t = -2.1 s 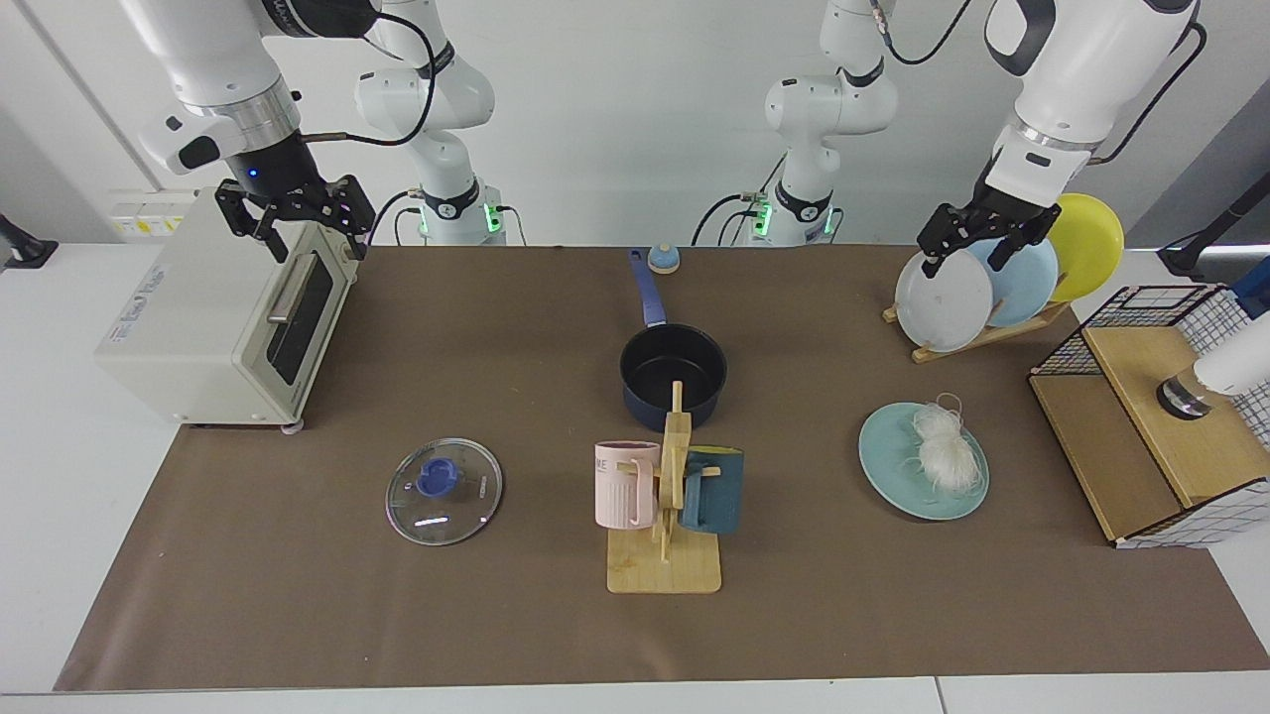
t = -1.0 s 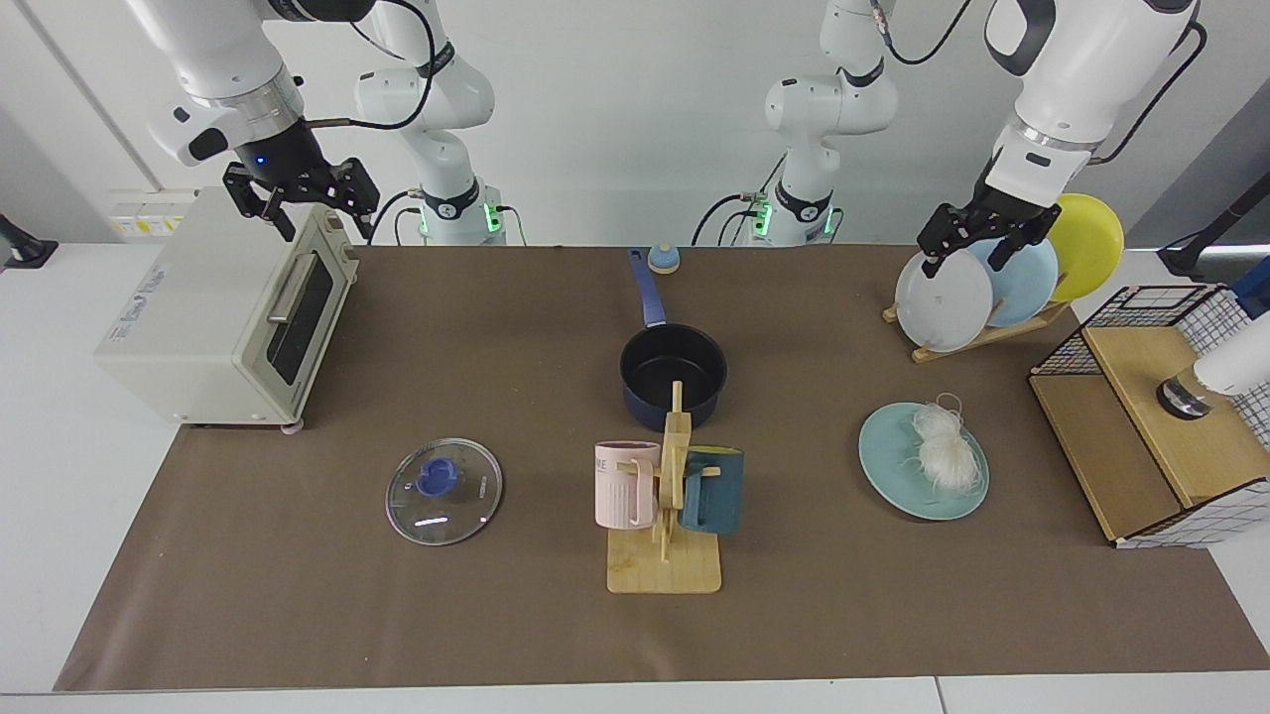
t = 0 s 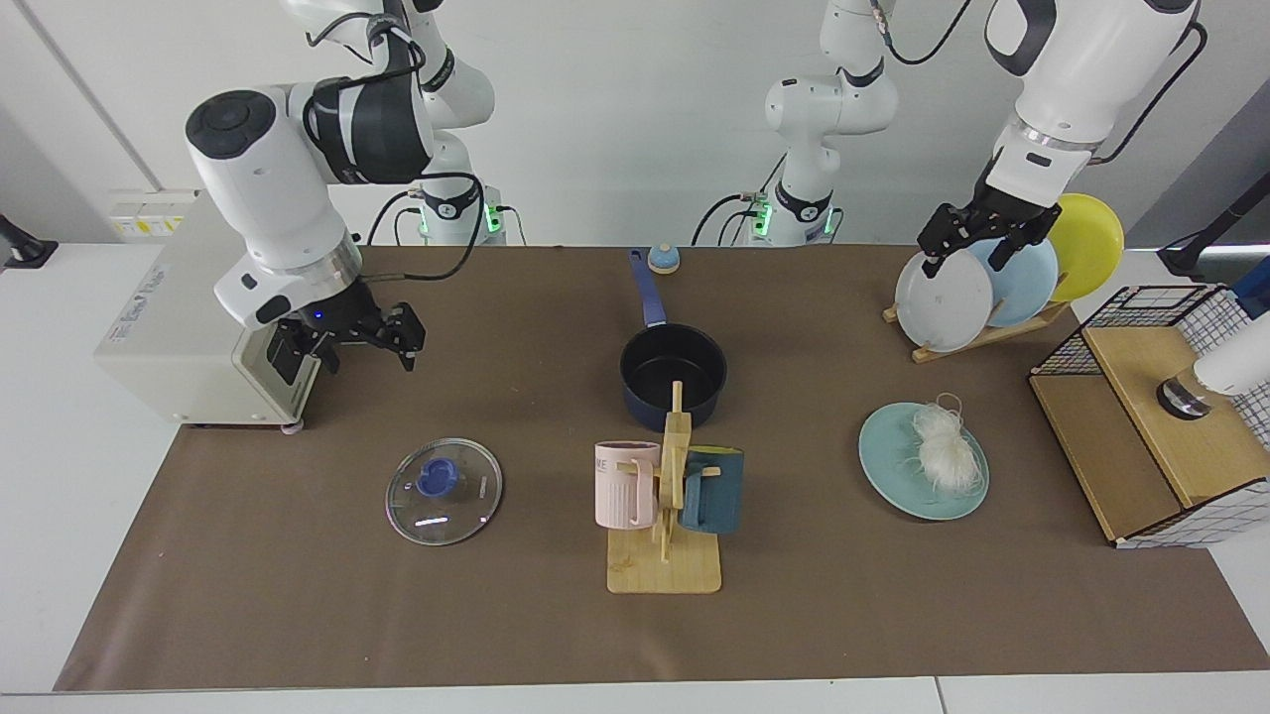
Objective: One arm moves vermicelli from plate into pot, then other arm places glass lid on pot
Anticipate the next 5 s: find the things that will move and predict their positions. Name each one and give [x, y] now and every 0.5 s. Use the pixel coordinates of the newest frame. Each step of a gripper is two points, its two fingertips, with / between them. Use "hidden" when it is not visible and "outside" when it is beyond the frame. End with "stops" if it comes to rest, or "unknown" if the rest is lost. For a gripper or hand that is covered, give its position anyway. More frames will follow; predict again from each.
glass lid with blue knob: [442, 492] [442, 492] [442, 492] [442, 492] [442, 492] [446, 492] [440, 490] [436, 480] [428, 449] [423, 432] [425, 430]
robot's left gripper: [929, 274]/[989, 268] [930, 274]/[990, 268] [929, 274]/[989, 268] [929, 274]/[989, 268] [929, 274]/[989, 268] [927, 274]/[987, 268] [955, 313]/[1014, 307] [933, 414]/[983, 404] [936, 444]/[982, 430] [937, 456]/[982, 442] [919, 468]/[963, 453]
robot's right gripper: [344, 374]/[412, 372] [379, 438]/[442, 439] [393, 478]/[452, 482] [415, 491]/[474, 493] [417, 493]/[475, 495] [423, 492]/[469, 494] [430, 492]/[464, 493] [421, 480]/[453, 481] [416, 447]/[448, 448] [412, 436]/[444, 437] [414, 433]/[446, 435]

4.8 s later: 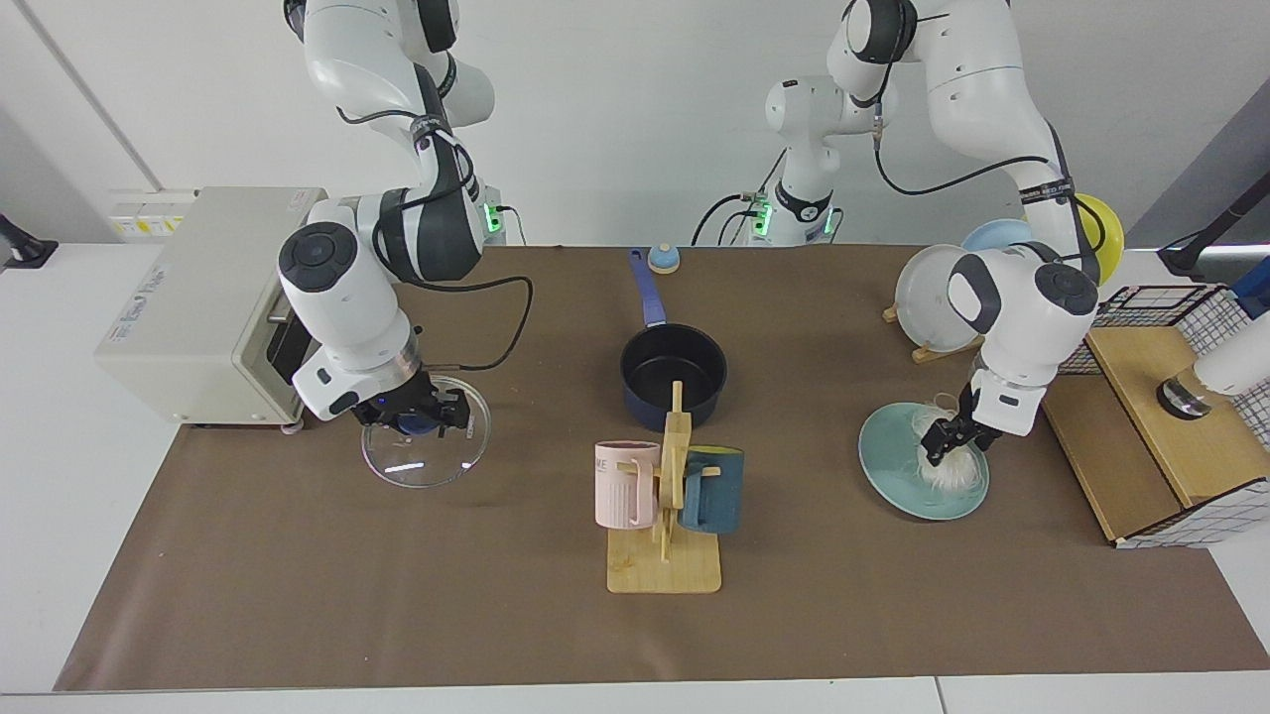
glass lid with blue knob: [425, 430] [425, 428] [425, 428] [425, 428] [425, 428] [425, 428] [425, 428] [425, 428] [425, 428] [425, 428] [454, 425]
white vermicelli bundle: [945, 448] [945, 448] [929, 431] [812, 386] [717, 361] [677, 357] [680, 367] [690, 376] [687, 384] [679, 390] [677, 387]
robot's left gripper: [932, 463]/[975, 448] [920, 470]/[951, 459] [910, 450]/[932, 444] [809, 386]/[834, 381] [675, 349]/[702, 348] [651, 346]/[675, 346] [666, 372]/[690, 371] [674, 381]/[697, 379] [667, 391]/[696, 388] [687, 378]/[743, 367] [807, 330]/[867, 316]
robot's right gripper: [414, 435]/[446, 436] [413, 433]/[445, 434] [413, 433]/[445, 434] [413, 433]/[445, 434] [412, 433]/[445, 434] [412, 433]/[444, 434] [412, 433]/[444, 434] [412, 433]/[444, 434] [412, 433]/[444, 434] [421, 432]/[453, 433] [494, 414]/[526, 417]

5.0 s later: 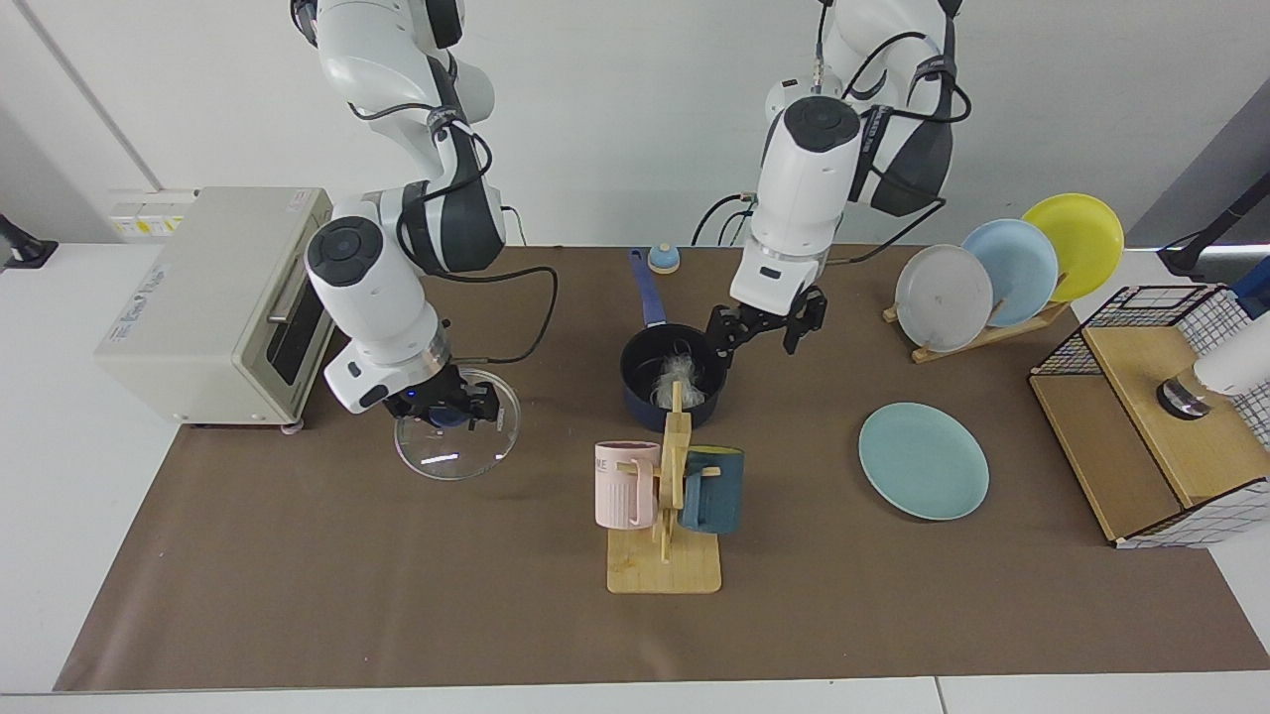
glass lid with blue knob: [456, 424] [574, 386] [656, 356] [686, 344] [689, 349] [685, 361] [675, 364] stops
robot's left gripper: [818, 322]/[878, 309] [890, 277]/[951, 266] [923, 258]/[982, 254] [934, 252]/[994, 251] [909, 259]/[972, 260] [898, 264]/[960, 265] stops
robot's right gripper: [502, 412]/[533, 415] [586, 382]/[617, 385] [657, 344]/[688, 346] [679, 342]/[709, 344] [680, 353]/[709, 355] [671, 363]/[699, 365] stops

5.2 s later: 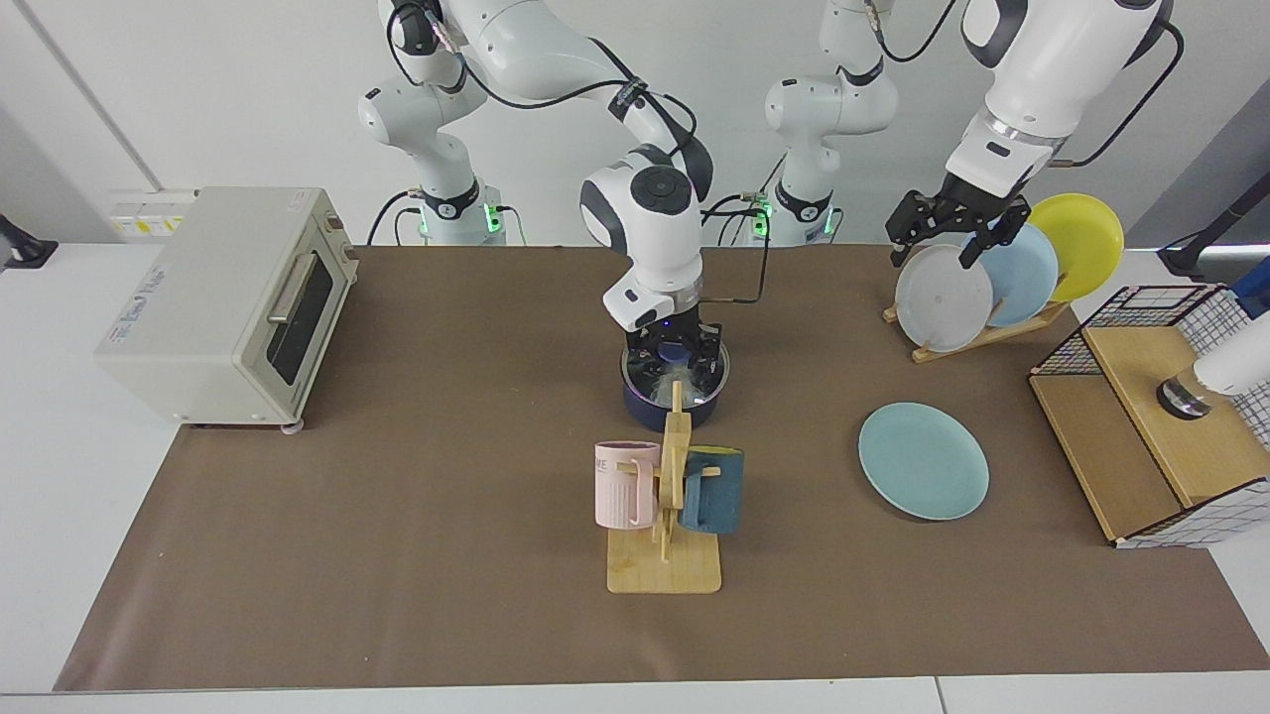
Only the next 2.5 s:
robot's right gripper: [663, 365]/[692, 369] [653, 357]/[708, 362] [616, 361]/[675, 366] [480, 369]/[543, 373] [346, 342]/[411, 342] [267, 268]/[342, 263]

